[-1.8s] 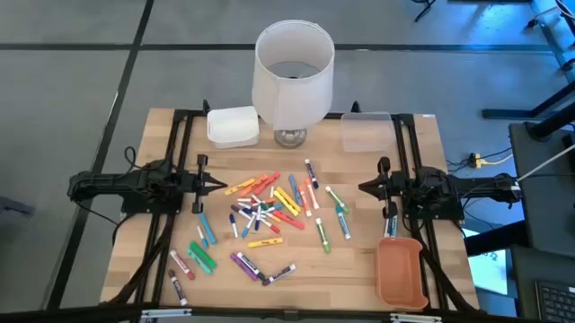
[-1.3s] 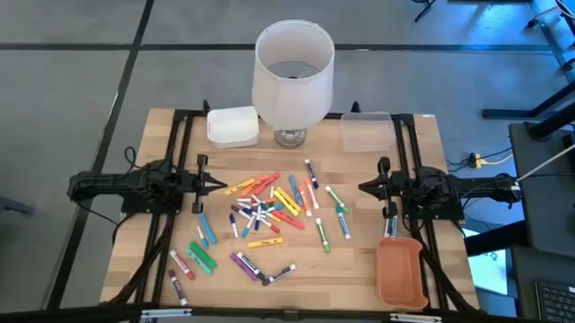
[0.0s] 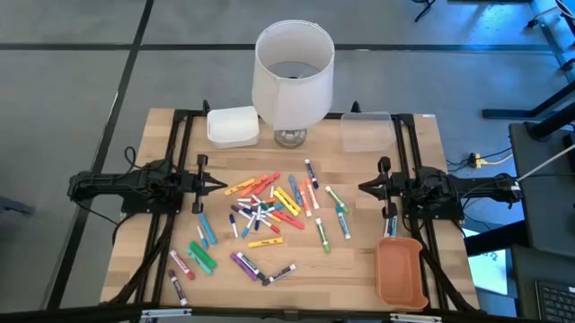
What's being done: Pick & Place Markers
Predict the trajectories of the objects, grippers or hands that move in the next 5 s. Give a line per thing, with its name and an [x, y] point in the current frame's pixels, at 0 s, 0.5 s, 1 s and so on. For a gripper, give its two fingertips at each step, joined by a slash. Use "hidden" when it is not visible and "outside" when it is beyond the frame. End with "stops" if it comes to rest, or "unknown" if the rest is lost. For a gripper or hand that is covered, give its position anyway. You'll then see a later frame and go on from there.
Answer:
robot's left gripper: [228, 186]/[228, 186] [228, 186]/[228, 186] [228, 186]/[228, 186] [226, 184]/[226, 184] [222, 174]/[222, 174] [229, 158]/[229, 158] [238, 158]/[240, 162] [243, 170]/[245, 174] [242, 178]/[245, 184] [237, 182]/[240, 189] [237, 185]/[239, 188]
robot's right gripper: [358, 189]/[358, 187] [358, 184]/[358, 182] [361, 172]/[361, 170] [363, 168]/[364, 166] [362, 167]/[364, 161] [357, 171]/[359, 166] [353, 172]/[356, 167] [345, 178]/[347, 173] [341, 184]/[345, 180] [337, 181]/[341, 175] [336, 180]/[339, 175]

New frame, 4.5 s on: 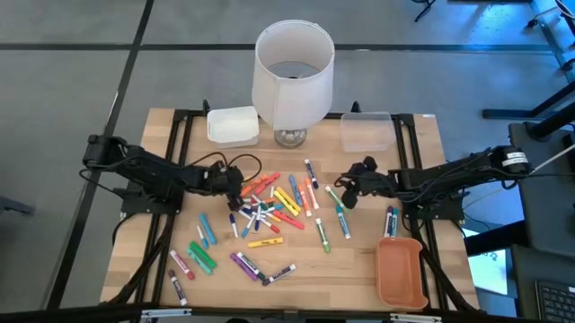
yellow highlighter: hidden hidden hidden [241, 185] hidden hidden hidden [228, 126] stops
robot's left gripper: [237, 182]/[240, 189] [237, 185]/[239, 188] [238, 185]/[239, 188] [242, 185]/[243, 188] [240, 168]/[242, 172] [233, 138]/[235, 142] [230, 126]/[234, 131] [233, 135]/[237, 140] [249, 153]/[253, 158] [252, 163]/[255, 167] [251, 164]/[254, 168]
robot's right gripper: [337, 181]/[341, 175] [336, 180]/[339, 175] [336, 182]/[340, 177] [336, 182]/[340, 177] [336, 182]/[340, 177] [336, 182]/[339, 176] [336, 182]/[339, 176] [337, 186]/[340, 181] [334, 197]/[338, 192] [338, 202]/[341, 197] [349, 197]/[351, 194]

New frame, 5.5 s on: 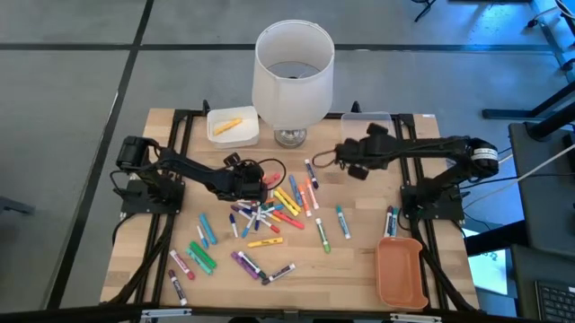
thin white marker with green cap: [270, 209] [270, 209] [270, 209] [270, 209] [270, 209] [271, 209] [271, 208] [272, 209] [272, 209] [272, 209] [295, 183]
robot's left gripper: [252, 166]/[255, 169] [252, 164]/[255, 168] [252, 164]/[255, 168] [252, 167]/[255, 171] [252, 173]/[255, 177] [251, 186]/[254, 194] [251, 200]/[254, 207] [258, 202]/[260, 209] [257, 204]/[258, 208] [264, 200]/[265, 202] [298, 180]/[299, 182]
robot's right gripper: [364, 148]/[366, 144] [365, 127]/[367, 123] [364, 128]/[370, 121] [351, 146]/[356, 140] [335, 181]/[339, 174] [320, 187]/[324, 180] [320, 190]/[324, 184] [319, 190]/[323, 184] [319, 191]/[323, 184] [316, 193]/[319, 186] [307, 191]/[309, 180]

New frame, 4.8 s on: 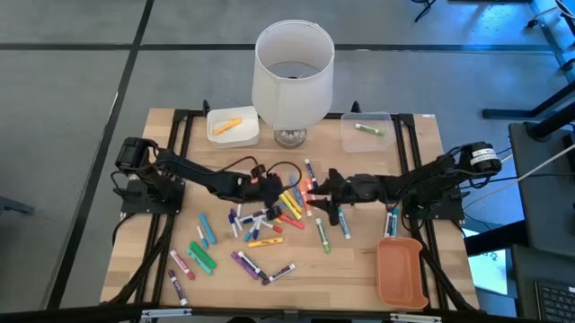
thin white marker with green cap: hidden [299, 182] [304, 183] [306, 184] [306, 185] hidden hidden hidden hidden [393, 266] [393, 266]
robot's left gripper: [283, 189]/[283, 191] [304, 179]/[305, 181] [308, 183]/[309, 185] [309, 187]/[309, 189] [309, 186]/[309, 189] [306, 186]/[308, 193] [297, 182]/[299, 188] [297, 181]/[299, 187] [296, 179]/[298, 185] [297, 182]/[298, 187] [289, 182]/[291, 186]
robot's right gripper: [306, 201]/[307, 191] [315, 182]/[316, 173] [311, 186]/[312, 175] [306, 190]/[307, 179] [304, 186]/[305, 183] [320, 194]/[321, 191] [364, 230]/[365, 227] [393, 256]/[394, 253] [390, 261]/[392, 254] [361, 208]/[366, 202] [381, 207]/[388, 203]

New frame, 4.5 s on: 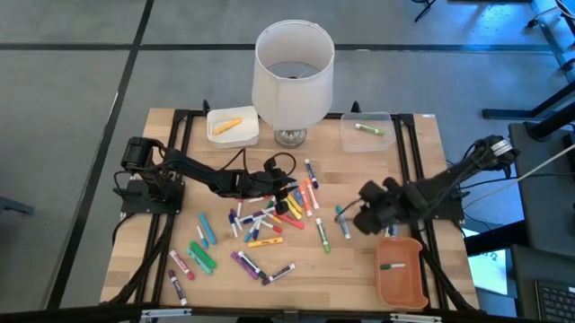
black dry-erase marker: [388, 222] [388, 222] [388, 222] [390, 222] hidden [364, 218] hidden hidden hidden hidden hidden
teal dry-erase marker: [343, 222] [343, 222] [343, 222] [343, 222] [350, 222] [355, 222] [353, 223] [344, 223] [333, 223] [325, 223] [324, 223]
robot's left gripper: [297, 182]/[298, 187] [289, 182]/[291, 186] [283, 181]/[285, 185] [284, 178]/[286, 183] stops
robot's right gripper: [361, 208]/[366, 202] [381, 207]/[388, 203] [379, 216]/[385, 212] [388, 226]/[391, 220] [392, 227]/[394, 220] [381, 221]/[382, 214] [372, 206]/[368, 197] [363, 206]/[359, 197] [364, 171]/[363, 168] [374, 137]/[374, 134] [369, 120]/[371, 117]

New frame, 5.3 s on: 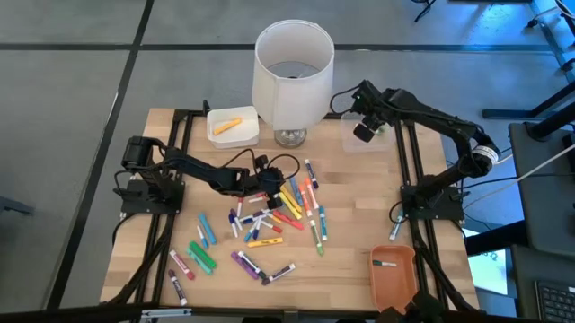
robot's right gripper: [371, 120]/[375, 115] [381, 142]/[388, 136] [383, 180]/[389, 173] [395, 211]/[396, 202] [398, 227]/[394, 218] [400, 232]/[394, 218] [397, 233]/[392, 220] [390, 231]/[387, 224] [389, 234]/[387, 228] [400, 224]/[399, 214] [399, 228]/[397, 219]

